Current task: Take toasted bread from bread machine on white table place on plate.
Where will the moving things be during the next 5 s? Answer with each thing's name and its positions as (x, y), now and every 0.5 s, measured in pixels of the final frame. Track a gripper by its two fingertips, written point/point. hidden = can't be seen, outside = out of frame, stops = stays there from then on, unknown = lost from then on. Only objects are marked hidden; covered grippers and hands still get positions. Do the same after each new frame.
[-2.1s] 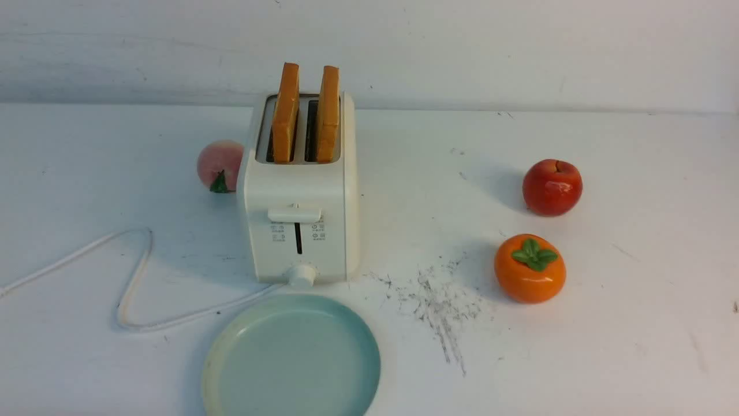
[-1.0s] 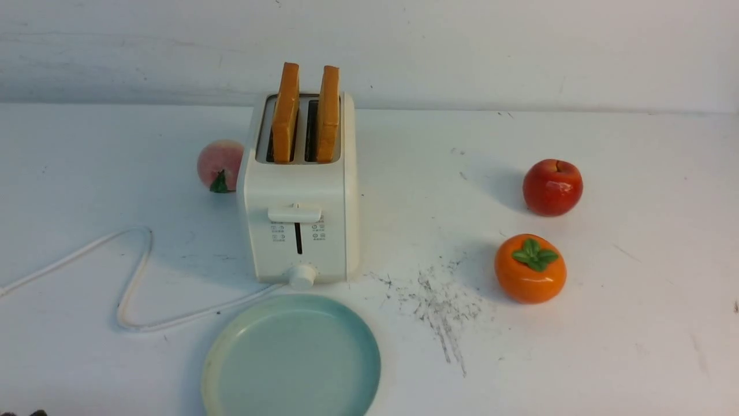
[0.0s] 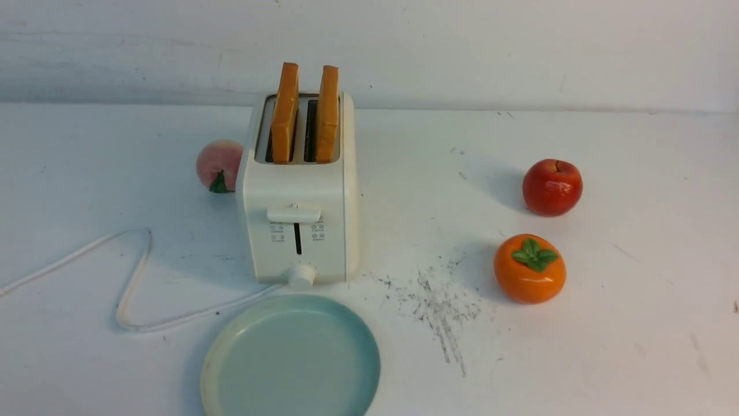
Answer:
toast slice: (285, 120) (285, 120) (285, 120) (285, 120) (276, 119) (184, 35) (241, 245) (275, 297) (309, 349) (308, 358) (306, 367)
pale green plate: (292, 365) (292, 365) (292, 365) (292, 365) (292, 365) (292, 365) (292, 365) (301, 366) (311, 366) stops
robot's left gripper: outside (115, 199)/(115, 199) (261, 107)/(261, 107) (272, 91)/(289, 90) (266, 122)/(288, 122) outside (206, 238)/(215, 237) (276, 328)/(283, 326) (269, 363)/(292, 358) (223, 335)/(263, 337) (51, 331)/(51, 331)
robot's right gripper: outside (721, 345)/(721, 345) (712, 350)/(714, 350) (713, 345)/(716, 346) (714, 343)/(718, 343) (714, 338)/(719, 339) (712, 337)/(719, 338) (709, 336)/(717, 337) (708, 337)/(718, 338) (690, 280)/(701, 282) (519, 200)/(528, 198)

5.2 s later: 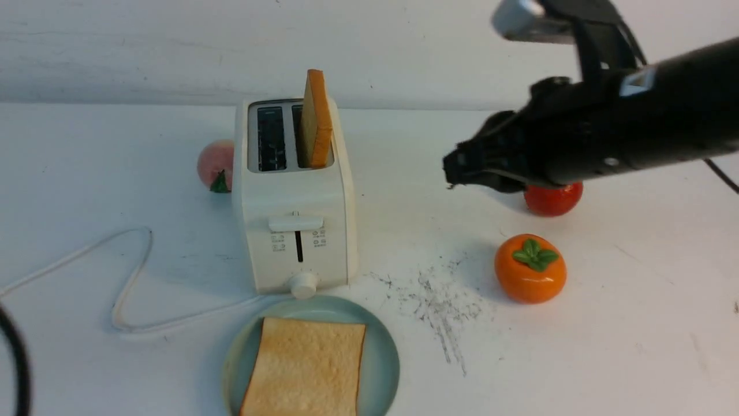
toast slice: (316, 125) (316, 125) (314, 90) (323, 189) (303, 317) (287, 351) (300, 356) (314, 362) stops
robot's right gripper: (447, 171)/(458, 168) (318, 94)/(361, 92) (318, 125)/(326, 125) (379, 95)/(389, 92) (319, 312)/(327, 308) (308, 333)/(315, 330) (326, 343)/(354, 318) (512, 155)/(540, 131) outside outside outside

